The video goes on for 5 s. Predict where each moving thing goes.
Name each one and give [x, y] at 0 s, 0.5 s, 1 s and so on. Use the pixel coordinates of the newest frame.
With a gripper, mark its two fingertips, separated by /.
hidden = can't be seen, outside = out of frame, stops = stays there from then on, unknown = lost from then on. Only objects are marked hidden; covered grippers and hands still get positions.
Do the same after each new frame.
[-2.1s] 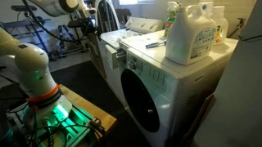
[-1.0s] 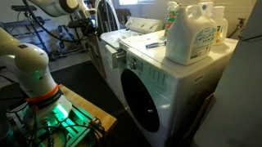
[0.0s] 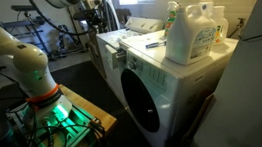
gripper: [106, 32]/[97, 33] [121, 17]/[111, 18] [135, 16]/[126, 15] [146, 22]/[137, 21] [150, 27]/[142, 26] [150, 29]/[142, 27] [151, 31]/[143, 29] [154, 36]/[146, 34] [154, 37]/[146, 36] [153, 38]/[146, 37] [152, 38]/[147, 37]

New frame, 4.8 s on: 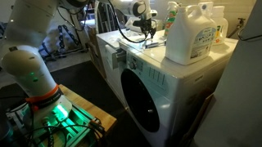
small white bottle cap: [149, 40] [149, 40] [149, 40] [147, 31] [146, 21] [151, 17] [150, 6] [152, 5] hidden hidden hidden
gripper: [152, 38]/[147, 37] [152, 39]/[148, 38] [151, 39]/[148, 38] [149, 30]/[146, 30] [148, 21]/[145, 20] [152, 17]/[150, 15] [151, 6]/[149, 4] [152, 6]/[150, 5] outside outside outside

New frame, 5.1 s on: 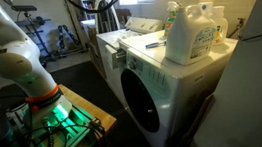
gripper: outside [183, 1]/outside [187, 6]/[189, 4] [185, 6]/[187, 5] stops

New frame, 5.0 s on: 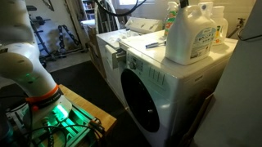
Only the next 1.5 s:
gripper: [185, 7]/[187, 6] [183, 11]/[187, 10] [179, 9]/[182, 9] outside/[161, 0]

